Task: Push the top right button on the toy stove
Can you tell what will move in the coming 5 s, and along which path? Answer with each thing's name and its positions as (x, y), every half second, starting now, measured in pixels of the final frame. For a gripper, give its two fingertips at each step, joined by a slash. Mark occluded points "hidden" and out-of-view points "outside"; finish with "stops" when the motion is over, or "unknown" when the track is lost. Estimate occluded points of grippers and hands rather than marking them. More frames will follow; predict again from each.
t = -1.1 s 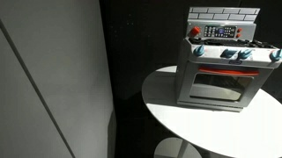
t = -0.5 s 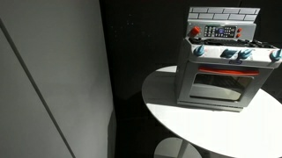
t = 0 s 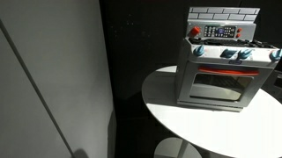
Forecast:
black robot gripper: outside outside (245, 35)/(270, 35) (245, 34)/(270, 34) (245, 33)/(271, 34) (245, 32)/(272, 33) (243, 30)/(270, 31) (243, 30)/(269, 31) (245, 31)/(269, 32) (242, 30)/(266, 32) (240, 30)/(264, 32)

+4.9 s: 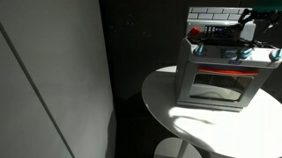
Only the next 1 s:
black robot gripper: (241, 30)/(264, 32) (241, 30)/(264, 31) (244, 28)/(269, 29)

